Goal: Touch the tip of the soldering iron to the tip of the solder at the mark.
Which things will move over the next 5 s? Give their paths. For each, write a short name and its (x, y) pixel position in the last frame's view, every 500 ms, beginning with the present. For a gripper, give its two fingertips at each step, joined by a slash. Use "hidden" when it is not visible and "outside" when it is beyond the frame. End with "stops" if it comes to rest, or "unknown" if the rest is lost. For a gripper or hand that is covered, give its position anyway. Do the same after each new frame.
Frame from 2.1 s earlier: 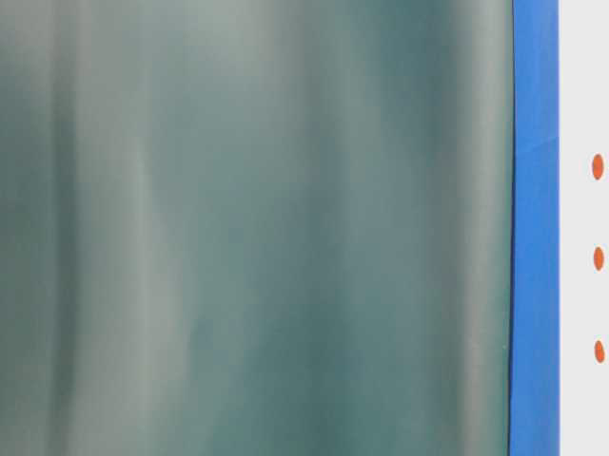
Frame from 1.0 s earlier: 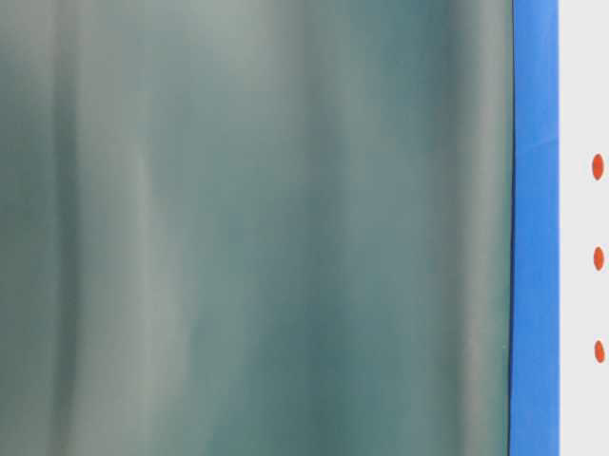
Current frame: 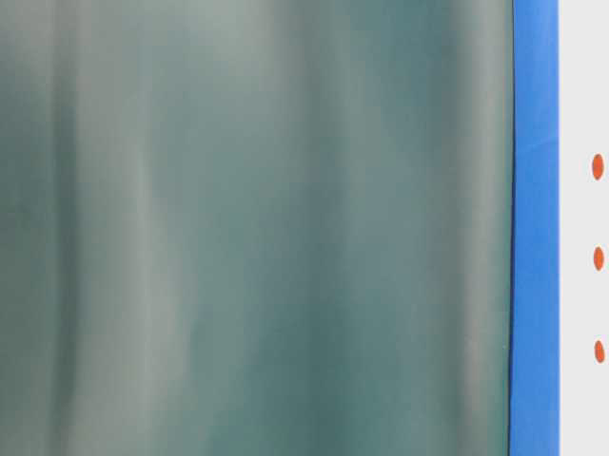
red-handled soldering iron: hidden hidden hidden hidden (456, 77) (449, 104) (459, 122) (460, 123) (464, 124) (480, 132) (506, 156)
yellow solder wire: hidden hidden hidden hidden (515, 414) (500, 414) (537, 415) (584, 412) (594, 408) stops
robot's right gripper: outside outside outside outside (451, 58)/(446, 61) (447, 86)/(442, 88) (459, 110)/(454, 111) (459, 110)/(454, 111) (461, 109)/(456, 110) (480, 124)/(474, 125) (530, 187)/(523, 187)

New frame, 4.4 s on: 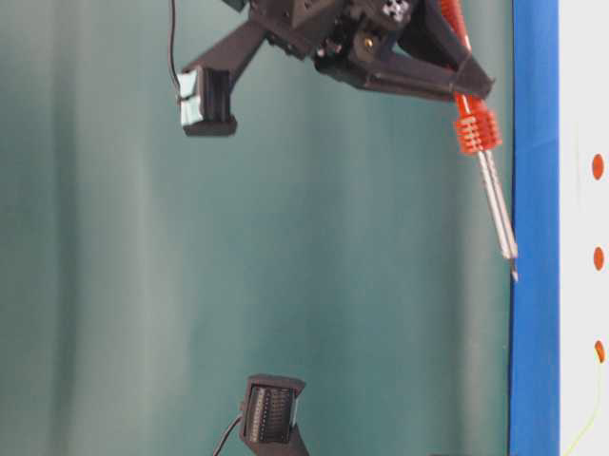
red-handled soldering iron: (476, 127) (501, 152) (526, 176) (551, 199) (551, 199) (551, 199) (550, 199) (550, 199) (540, 200) (498, 186) (461, 127)
yellow solder wire: (597, 408) (597, 409) (597, 410) (598, 410) (600, 411) (600, 411) (589, 412) (533, 414) (490, 421) (486, 427) (489, 421)
robot's right gripper: (477, 115)/(472, 116) (521, 175)/(514, 175) (550, 198)/(543, 197) (550, 196)/(542, 196) (548, 196)/(540, 195) (549, 196)/(541, 195) (548, 196)/(541, 196) (549, 197)/(541, 196) (549, 197)/(541, 196) (480, 175)/(474, 175) (462, 113)/(456, 114)

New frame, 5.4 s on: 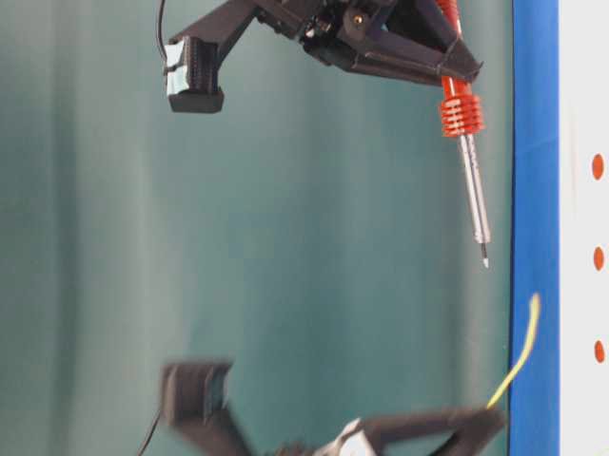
red-handled soldering iron: (461, 110) (465, 98) (485, 94) (536, 93) (551, 99) (556, 106) stops
yellow solder wire: (495, 399) (556, 367) (566, 359) (565, 359) (565, 359) (565, 359) (564, 357) (564, 357) (565, 357) (551, 363) (538, 368)
robot's left gripper: (475, 425)/(477, 426) (559, 368)/(564, 368) (557, 366)/(561, 367) stops
robot's right gripper: (463, 96)/(458, 98) (468, 81)/(462, 83) (487, 77)/(481, 79) (542, 78)/(534, 80) (563, 93)/(555, 95) stops

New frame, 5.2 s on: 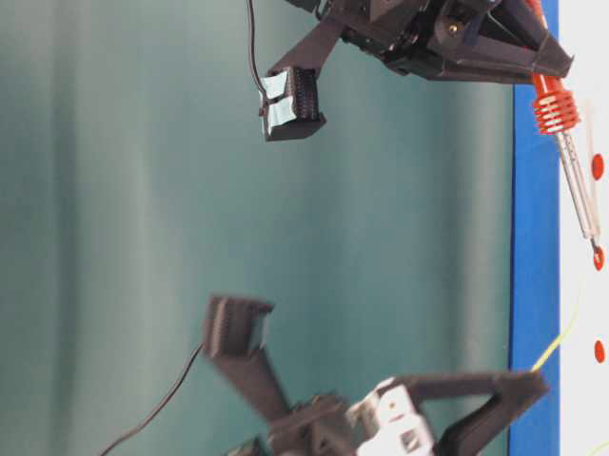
red-handled soldering iron: (554, 106) (545, 112) (520, 99) (447, 29) (438, 7) (458, 2) (475, 2) (485, 2) (535, 7) (552, 16) (554, 18)
yellow solder wire: (533, 370) (489, 394) (456, 412) (457, 413) (455, 367) (508, 301) (524, 291) (524, 291) (526, 293) stops
robot's left gripper: (524, 379)/(527, 380) outside outside outside (424, 410)/(425, 412) (540, 262)/(544, 261) (553, 255)/(557, 253) (549, 256)/(553, 254) (551, 259)/(555, 257) stops
robot's right gripper: (558, 95)/(550, 96) (555, 100)/(548, 101) (505, 95)/(498, 97) outside outside outside outside outside outside outside/(553, 1) outside/(553, 1)

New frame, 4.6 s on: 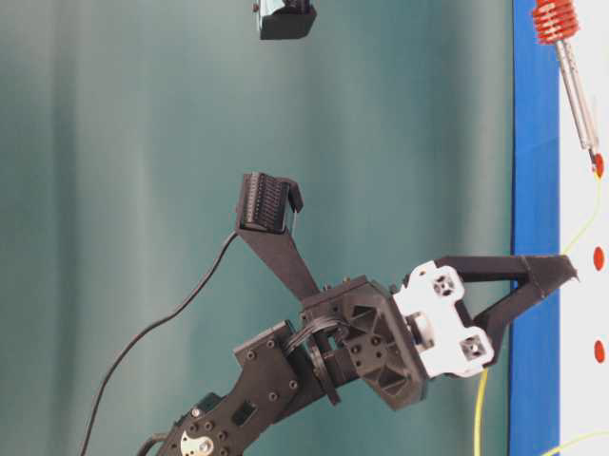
red-handled soldering iron: (554, 18) (554, 18) (554, 18) (554, 18) (554, 18) (548, 20) (532, 24) (474, 17) (415, 9) (383, 5) hidden
yellow solder wire: (528, 294) (529, 294) (529, 294) (529, 294) (524, 295) (452, 317) (430, 348) (423, 365) (417, 381) (413, 390) hidden
robot's left gripper: (553, 259)/(557, 257) (555, 259)/(559, 257) (555, 259)/(559, 257) (555, 258)/(559, 257) (554, 258)/(558, 257) (441, 313)/(443, 313) (412, 365)/(414, 366) (390, 400)/(391, 402) (384, 426)/(385, 428) outside outside
robot's right gripper: outside/(554, 0) outside/(553, 1) outside/(553, 1) outside/(553, 1) outside/(553, 1) outside/(554, 1) (532, 5)/(525, 8) outside outside outside outside

